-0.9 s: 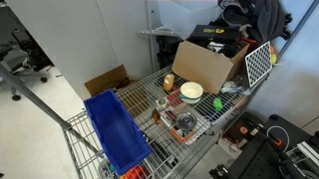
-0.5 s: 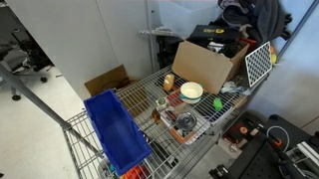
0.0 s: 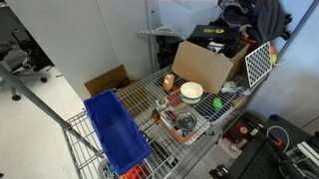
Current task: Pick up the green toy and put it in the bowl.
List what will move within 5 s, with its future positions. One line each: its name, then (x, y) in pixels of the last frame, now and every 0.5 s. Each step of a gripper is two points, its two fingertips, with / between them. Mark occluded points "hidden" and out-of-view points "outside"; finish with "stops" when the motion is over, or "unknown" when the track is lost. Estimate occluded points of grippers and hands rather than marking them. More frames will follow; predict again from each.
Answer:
green toy: (218, 104) (218, 104) (218, 104) (218, 104) (218, 104) (217, 104) (213, 102) (203, 93) (192, 85) (189, 88) (188, 92)
gripper: outside (285, 84)/(259, 91) (250, 88)/(228, 90) (234, 92)/(215, 91) (226, 99)/(211, 98) (221, 103)/(212, 102) (217, 101)/(214, 101) (207, 89)/(205, 89) (194, 83)/(192, 82) (191, 85)/(189, 85) (191, 92)/(189, 92)

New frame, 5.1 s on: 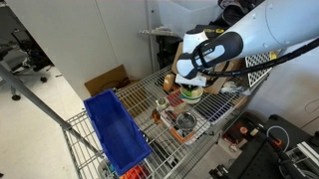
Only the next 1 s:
gripper: (191, 92)/(189, 92) (193, 90)/(184, 89) (195, 84)/(179, 81)

